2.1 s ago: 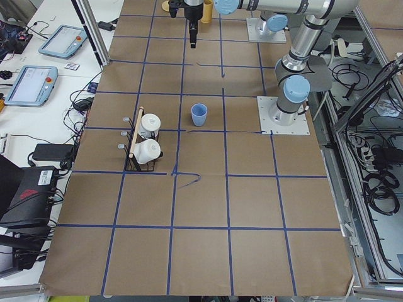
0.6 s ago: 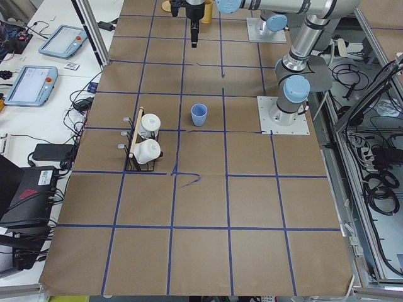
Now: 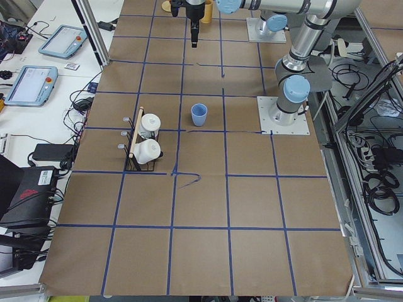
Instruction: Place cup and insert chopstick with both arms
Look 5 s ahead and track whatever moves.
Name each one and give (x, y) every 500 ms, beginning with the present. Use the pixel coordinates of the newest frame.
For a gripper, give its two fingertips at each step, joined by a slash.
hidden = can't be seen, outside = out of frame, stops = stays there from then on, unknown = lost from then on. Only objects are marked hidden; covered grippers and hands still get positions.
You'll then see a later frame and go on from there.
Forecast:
light blue cup: (199, 115) (199, 115) (199, 115) (199, 115) (199, 115) (199, 115) (199, 115) (198, 115) (191, 98) (181, 76) (172, 56)
robot's left gripper: (194, 48)/(195, 35) (194, 48)/(195, 35) (195, 48)/(195, 36) (196, 57)/(196, 44) (197, 89)/(200, 77) (200, 107)/(203, 96) (201, 110)/(204, 101) (201, 108)/(202, 108) (194, 92)/(194, 91) (189, 61)/(189, 60) (174, 49)/(174, 49)

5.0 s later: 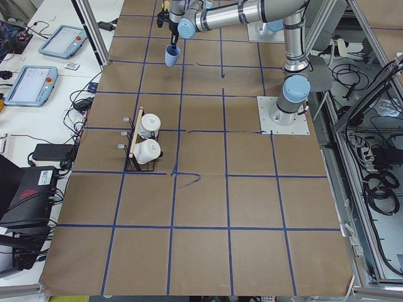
robot's left gripper: (174, 49)/(175, 49) (174, 50)/(175, 49) (168, 45)/(171, 37) (174, 35)/(178, 24) (197, 37)/(197, 25) (193, 47)/(194, 35) (187, 50)/(190, 38) stops

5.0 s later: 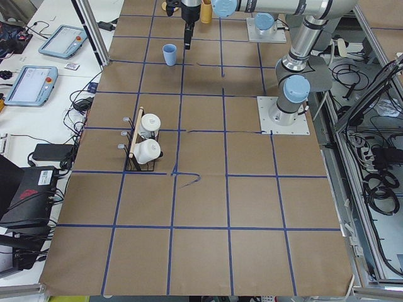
pink chopstick: hidden hidden hidden hidden hidden (167, 20) (164, 28) (164, 34) (166, 38) (164, 45) (163, 46)
robot's right gripper: outside outside outside outside outside (163, 2)/(163, 2) (158, 12)/(157, 11) (160, 20)/(159, 19) (162, 24)/(161, 23) (165, 29)/(164, 27) (165, 25)/(162, 21)

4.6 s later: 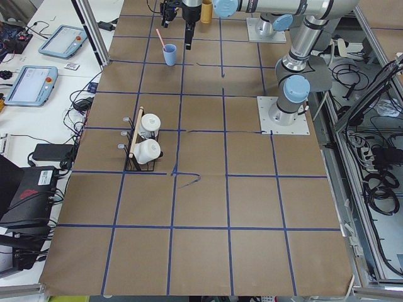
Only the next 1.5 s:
robot's right gripper: (166, 29)/(164, 28) (166, 23)/(162, 18) outside outside

